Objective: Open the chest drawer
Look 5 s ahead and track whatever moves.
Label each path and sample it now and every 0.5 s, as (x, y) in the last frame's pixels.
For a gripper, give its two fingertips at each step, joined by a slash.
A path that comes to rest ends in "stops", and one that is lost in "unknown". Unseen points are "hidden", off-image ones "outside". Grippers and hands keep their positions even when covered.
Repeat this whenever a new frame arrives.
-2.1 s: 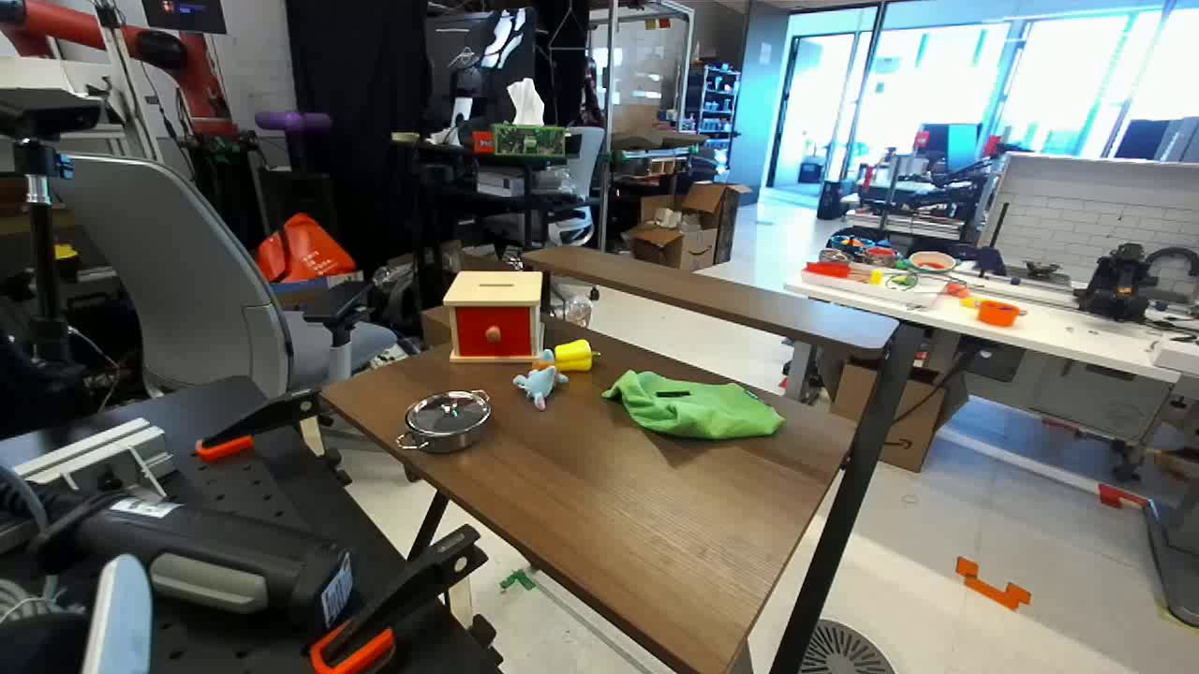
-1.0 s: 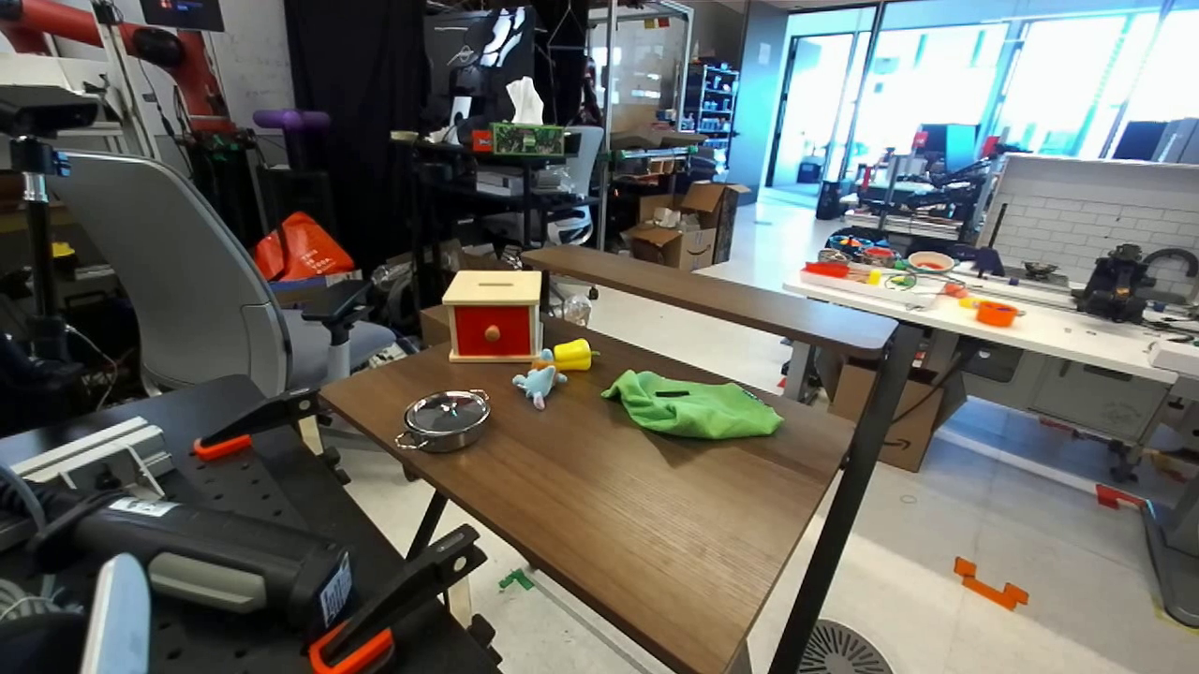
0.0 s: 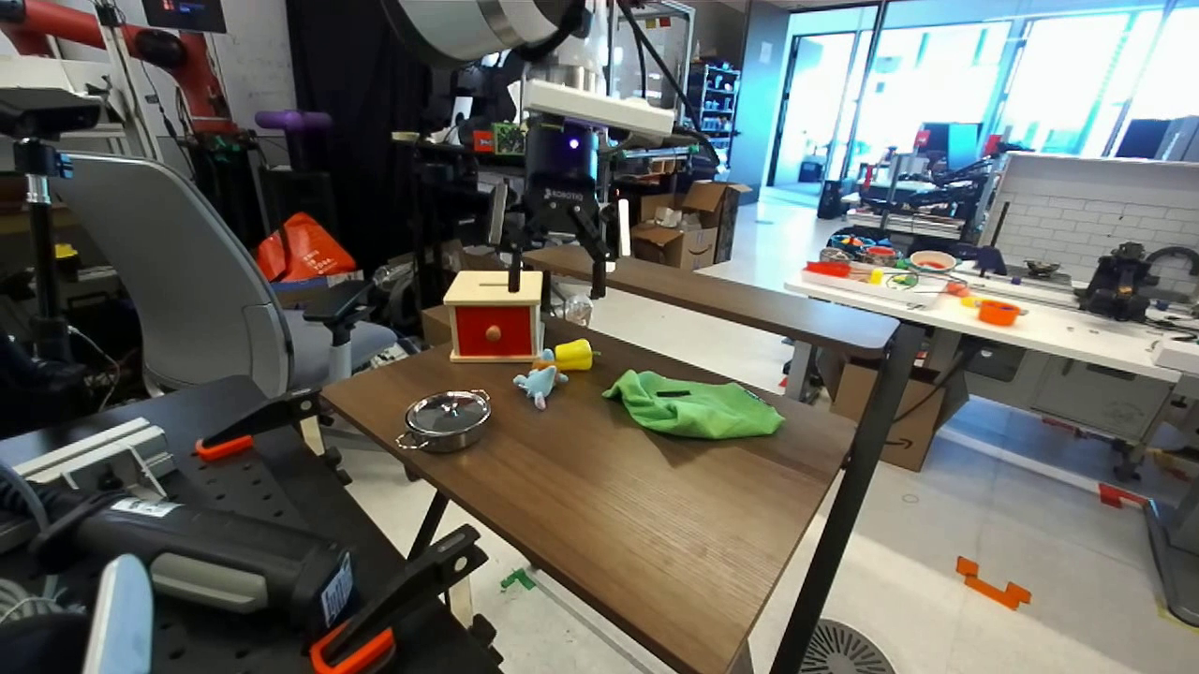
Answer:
gripper: (595, 296)/(517, 291) (601, 297)/(525, 293) (597, 328)/(530, 335) (562, 362)/(503, 376) (547, 344)/(489, 362) (524, 334)/(465, 348) (529, 324)/(469, 332) (538, 327)/(478, 334) (530, 332)/(471, 337) stops

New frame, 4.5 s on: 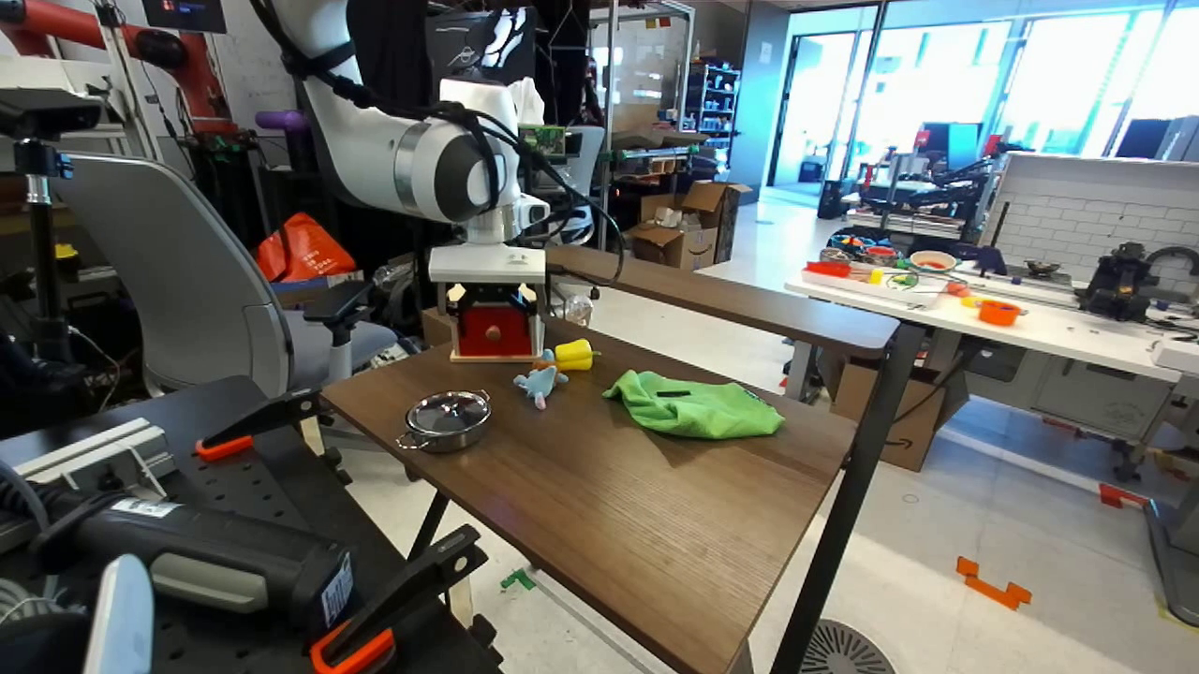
gripper: (524, 333)/(467, 333) (529, 335)/(474, 333) (519, 343)/(484, 341) (503, 344)/(487, 344) (503, 345)/(487, 345) (501, 349)/(486, 349) (500, 352)/(485, 353) (499, 355)/(484, 355) (497, 356)/(481, 357) stops

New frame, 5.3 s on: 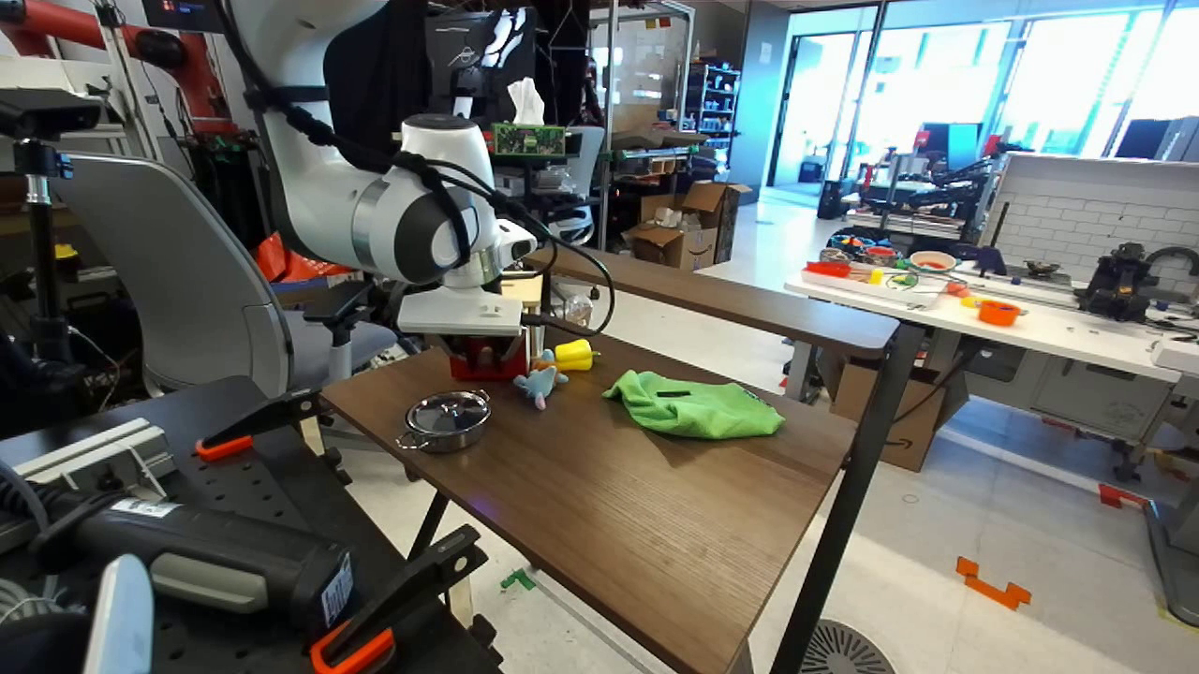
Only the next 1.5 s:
gripper: (499, 368)/(475, 368) (513, 364)/(458, 363) (508, 332)/(450, 334) (506, 273)/(447, 280)

